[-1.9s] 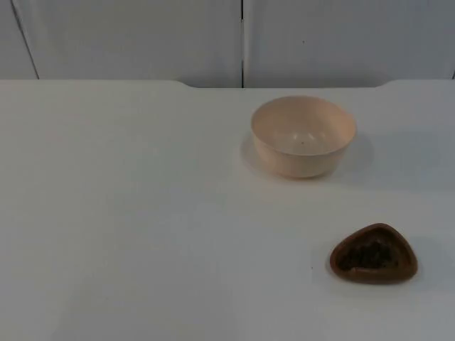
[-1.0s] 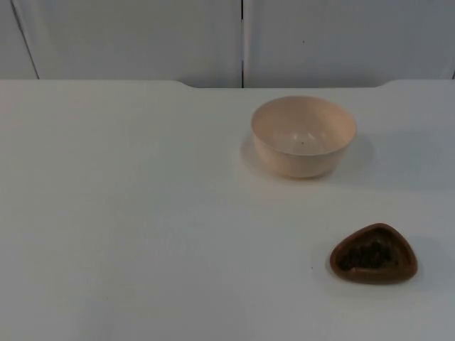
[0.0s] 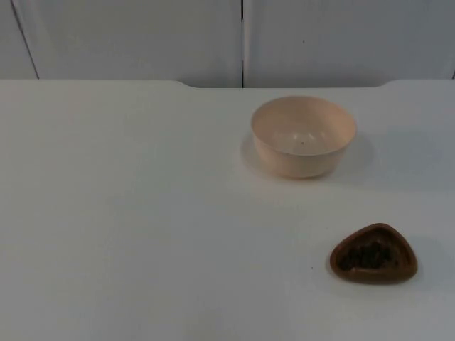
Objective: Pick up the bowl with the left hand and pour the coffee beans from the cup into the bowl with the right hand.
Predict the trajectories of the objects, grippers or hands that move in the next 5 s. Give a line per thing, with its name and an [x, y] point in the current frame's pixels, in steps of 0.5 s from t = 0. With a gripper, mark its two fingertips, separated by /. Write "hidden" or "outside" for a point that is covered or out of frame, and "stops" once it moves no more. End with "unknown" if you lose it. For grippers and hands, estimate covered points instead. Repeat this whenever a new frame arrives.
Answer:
robot's left gripper: outside outside outside outside outside/[61, 47] [68, 101]/[134, 85] [123, 98]/[188, 85] [166, 69]/[226, 50] [211, 84]/[265, 57] [222, 103]/[274, 79] [214, 151]/[263, 127]

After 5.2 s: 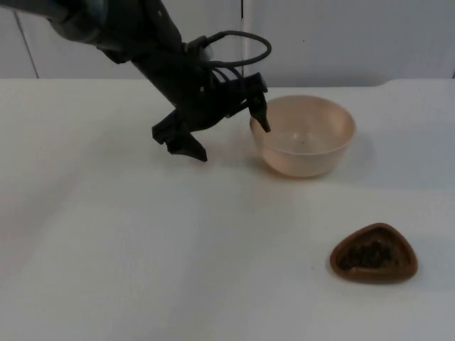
pink bowl: [304, 136] [301, 136] [289, 134] [267, 138] [210, 139] [190, 162] [170, 185] [165, 203] [183, 212] [179, 208] [167, 202]
robot's left gripper: [218, 154]/[267, 131] [235, 150]/[266, 135] [250, 148]/[251, 147] [206, 131]/[207, 131] [153, 131]/[154, 131] [108, 167]/[109, 167] [85, 197]/[87, 197] [117, 201]/[118, 201] [115, 199]/[117, 199] [116, 199]/[117, 199] [95, 193]/[97, 193]

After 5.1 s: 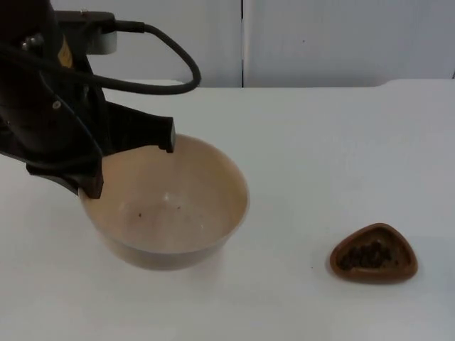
pink bowl: [164, 200] [158, 195] [158, 195] [158, 194] [159, 193] stops
brown triangular cup: [374, 255] [374, 255] [374, 255] [374, 255] [374, 255] [374, 255] [374, 255] [374, 255] [374, 255] [377, 255] [392, 235]
coffee beans: [367, 256] [367, 256] [367, 256] [367, 256] [367, 256] [367, 256] [367, 256] [367, 256] [367, 256] [368, 256] [386, 236]
robot's right gripper: outside outside outside outside [454, 125]/outside [421, 176]/outside [406, 213]/outside [392, 239]/[435, 236] [394, 255]/[433, 250] [403, 257]/[424, 255] [406, 252]/[409, 251]

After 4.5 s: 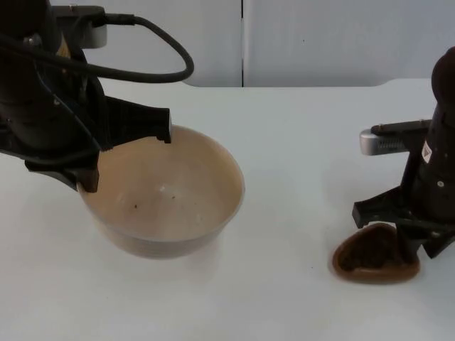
pink bowl: [161, 191] [162, 191] [163, 191] [164, 191] [164, 191] [164, 191] [164, 191] [169, 190] [178, 188] [183, 186] [184, 185]
brown triangular cup: [377, 255] [392, 235] [408, 215] [402, 167] [392, 108] [392, 98] [334, 94] [262, 74] [235, 36] [240, 11] hidden
coffee beans: [368, 256] [386, 236] [403, 215] [398, 169] [388, 109] [387, 99] [331, 97] [274, 94] hidden hidden hidden
robot's left gripper: [91, 186]/[92, 186] [91, 186]/[92, 186] [92, 186]/[93, 186] [92, 187]/[94, 187] [93, 187]/[94, 187] [93, 187]/[94, 187] [93, 186]/[95, 186] [97, 188]/[98, 187] [108, 191]/[110, 190] [112, 189]/[113, 189] [112, 189]/[114, 189]
robot's right gripper: [403, 257]/[424, 255] [406, 252]/[409, 251] [427, 228]/[431, 227] [424, 166]/[428, 164] [418, 100]/[422, 99] [420, 97]/[424, 95] [374, 94]/[377, 92] [275, 63]/[279, 60] [256, 4]/outside outside outside

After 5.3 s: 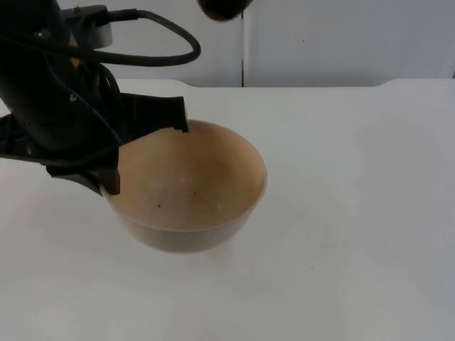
brown triangular cup: [235, 1] hidden hidden [217, 0] hidden hidden hidden hidden hidden [224, 1] [265, 21]
coffee beans: hidden hidden [213, 215] [196, 213] [196, 214] [196, 215] [194, 214] [191, 212] [183, 212] stops

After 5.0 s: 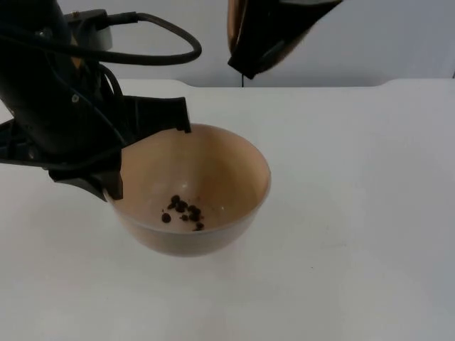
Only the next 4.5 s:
pink bowl: [188, 189] [188, 189] [182, 187] [172, 184] [195, 193] [217, 226] [221, 229] [220, 227] [214, 230] [214, 230]
brown triangular cup: [267, 23] [272, 58] [305, 85] [342, 99] [390, 120] [413, 189] [412, 230] [414, 243] stops
coffee beans: [184, 212] [184, 212] [178, 210] [167, 207] [193, 217] [214, 250] [219, 251] stops
robot's left gripper: [116, 195]/[118, 195] [116, 195]/[118, 195] [116, 195]/[118, 195] [102, 181]/[103, 181] [130, 192]/[131, 192] [160, 228]/[161, 228] [163, 228]/[165, 228] [165, 224]/[166, 224] [148, 224]/[184, 223] [142, 209]/[194, 208]
robot's right gripper: outside [299, 30]/[303, 26] [331, 80]/[334, 77] [367, 89]/[371, 86] [416, 117]/[420, 115] [436, 188]/[440, 187] [434, 228]/[437, 226] [436, 239]/[439, 237] [428, 246]/[448, 234] [423, 219]/outside

